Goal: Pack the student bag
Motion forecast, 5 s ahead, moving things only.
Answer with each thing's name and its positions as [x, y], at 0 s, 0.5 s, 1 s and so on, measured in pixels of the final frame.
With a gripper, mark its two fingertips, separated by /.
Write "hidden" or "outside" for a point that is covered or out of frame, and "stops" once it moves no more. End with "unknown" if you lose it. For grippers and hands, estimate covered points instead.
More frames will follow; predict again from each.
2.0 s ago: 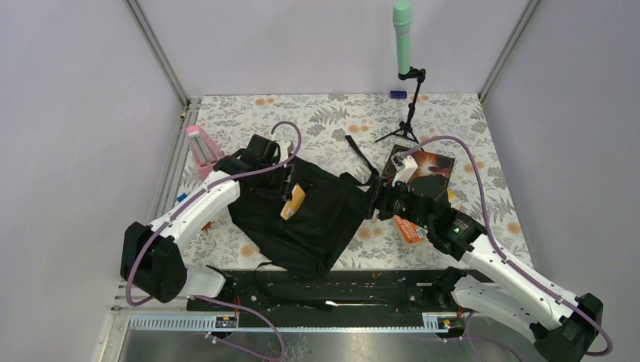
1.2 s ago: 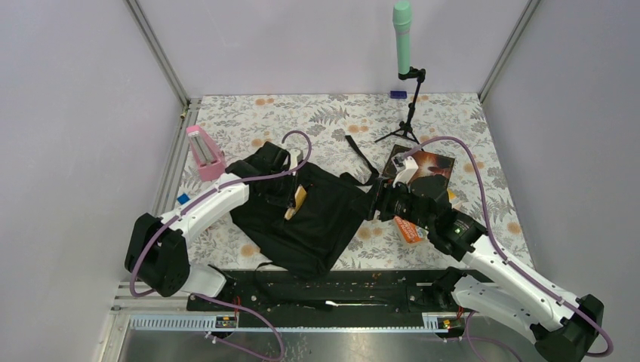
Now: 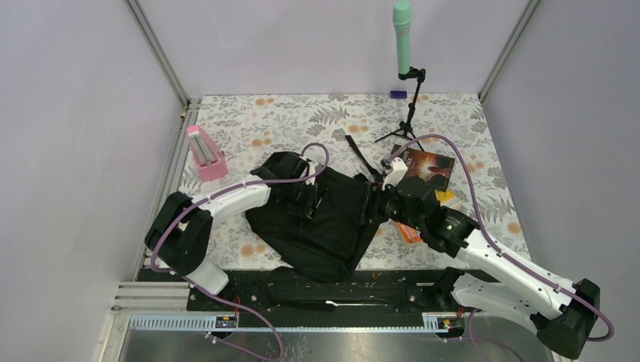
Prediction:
black backpack: [315, 218] [314, 218] [314, 218] [314, 218] [314, 218] [313, 217] [305, 213] [302, 201] [300, 192] [303, 198] [304, 205]
orange snack packet: [320, 208] [316, 211] [316, 212] [316, 212] [316, 212] [315, 211] [309, 206] [303, 198] [298, 192] [303, 201] [306, 204]
robot's left gripper: [316, 220]/[317, 220] [294, 199]/[315, 205] [297, 178]/[320, 185] [312, 181]/[330, 184] [322, 183]/[331, 185] [328, 182]/[329, 182] [320, 172]/[320, 172] [296, 145]/[296, 145] [294, 161]/[294, 161] [300, 166]/[300, 166] [305, 168]/[305, 168]
robot's right gripper: [344, 208]/[360, 205] [354, 204]/[374, 201] [374, 196]/[401, 196] [376, 212]/[400, 215] [375, 215]/[397, 218] [368, 217]/[387, 220] [353, 210]/[353, 210] [339, 168]/[339, 168] [344, 173]/[344, 173] [339, 171]/[357, 169] [304, 186]/[315, 175]

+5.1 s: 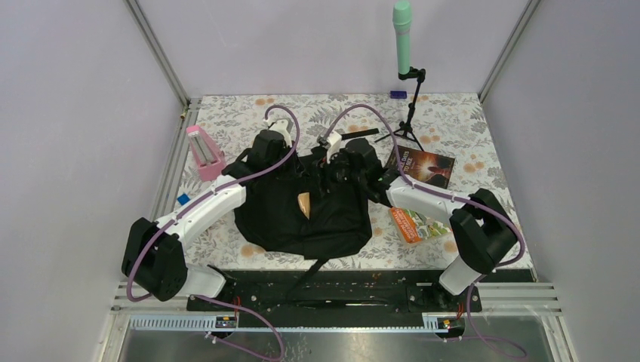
black backpack: [304, 206] [305, 209] [308, 213] [308, 213] [308, 216] [308, 223] stops
orange snack packet: [306, 205] [306, 208] [310, 210] [310, 211] [312, 216] [312, 221] stops
robot's left gripper: [305, 168]/[305, 168] [304, 171]/[304, 171] [306, 170]/[306, 170] [306, 170]/[306, 170] [301, 159]/[301, 159] [295, 180]/[311, 180] [303, 186]/[314, 186] [311, 189]/[319, 188] [315, 192]/[323, 190] [318, 196]/[322, 195] [317, 190]/[317, 190]
robot's right gripper: [302, 187]/[313, 176] [303, 176]/[306, 173] [311, 177]/[312, 176] [313, 179]/[313, 179] [313, 201]/[313, 201] [314, 203]/[314, 203] [314, 203]/[314, 203] [314, 203]/[314, 203] [315, 204]/[315, 204] stops

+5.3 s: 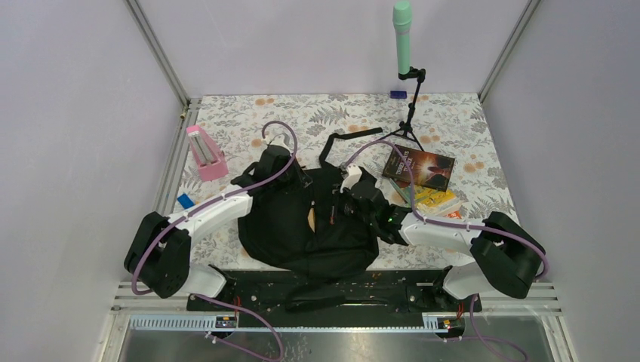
black backpack: [308, 222] [303, 213] [300, 207] [298, 205] [295, 203] [305, 201] [309, 200] [309, 200] [311, 200] [310, 196] [303, 190]
robot's left gripper: [310, 180]/[310, 180] [303, 173]/[303, 173] [298, 167]/[298, 167] [297, 166]/[297, 166] [294, 165]/[294, 165] [262, 165]/[284, 158] [241, 204]/[268, 195] [236, 207]/[263, 197] [243, 209]/[261, 202] [255, 214]/[255, 214] [290, 229]/[290, 229]
robot's right gripper: [316, 209]/[316, 209] [312, 218]/[312, 218] [316, 230]/[316, 230] [321, 236]/[321, 236] [331, 228]/[331, 228] [338, 197]/[342, 196] [349, 228]/[365, 226] [344, 235]/[359, 235] [327, 248]/[342, 247] [333, 241]/[333, 241] [343, 193]/[347, 193]

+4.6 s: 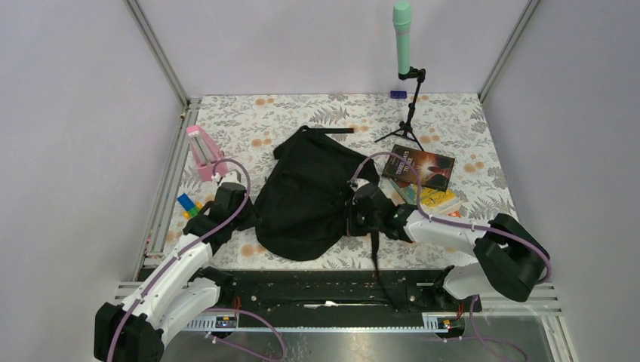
black backpack: [310, 194] [302, 189] [305, 189] [304, 189] [304, 185] [315, 178] stops
robot's left gripper: [259, 217]/[259, 217] [297, 233]/[299, 233] [268, 206]/[295, 203] [240, 210]/[267, 202] [248, 217]/[272, 208] [280, 223]/[302, 222] [288, 214]/[306, 216] [293, 214]/[302, 215] [290, 218]/[297, 219] [296, 215]/[296, 215] [301, 218]/[301, 218]
robot's right gripper: [338, 232]/[338, 232] [341, 187]/[352, 185] [347, 195]/[363, 190] [306, 244]/[320, 229] [315, 224]/[315, 224] [348, 211]/[348, 211] [341, 218]/[342, 218] stops

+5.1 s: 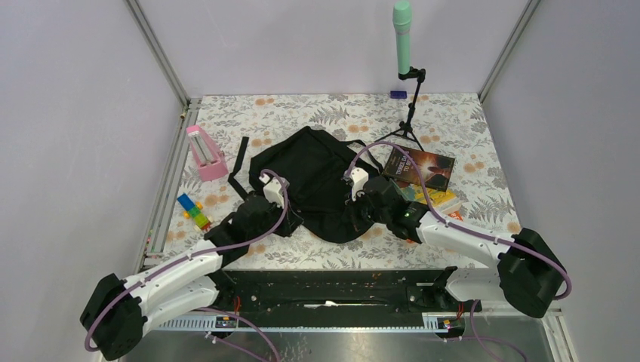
robot's left gripper: [303, 221]/[303, 221] [333, 221]/[333, 221] [346, 223]/[347, 224] [316, 207]/[338, 217] [295, 207]/[320, 208] [294, 210]/[319, 210] [310, 210]/[332, 221] [319, 207]/[339, 221] [328, 211]/[342, 224] [340, 225]/[347, 232] [338, 224]/[338, 224]
robot's right gripper: [342, 218]/[342, 218] [340, 218]/[340, 218] [342, 218]/[354, 212] [351, 218]/[369, 210] [341, 221]/[355, 214] [336, 225]/[336, 225] [350, 232]/[350, 232] [354, 236]/[354, 236] [354, 236]/[354, 236] [362, 240]/[362, 240] [368, 234]/[368, 234]

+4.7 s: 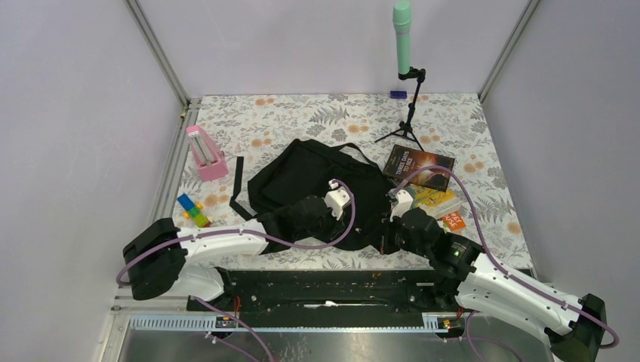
black backpack: [321, 193] [317, 194] [311, 196] [305, 198] [304, 200] stops
robot's left gripper: [344, 226]/[344, 226] [335, 221]/[335, 221] [322, 222]/[322, 222] [307, 227]/[307, 227] [317, 200]/[339, 214] [346, 218]/[365, 233] [363, 244]/[363, 244] [352, 246]/[352, 246] [338, 259]/[338, 259] [347, 223]/[370, 240] [356, 234]/[356, 234]
robot's right gripper: [365, 238]/[365, 238] [370, 226]/[370, 226] [373, 217]/[373, 217] [379, 212]/[379, 212] [365, 226]/[365, 226] [369, 223]/[369, 223] [383, 216]/[383, 216] [382, 212]/[382, 212] [374, 199]/[374, 199] stops

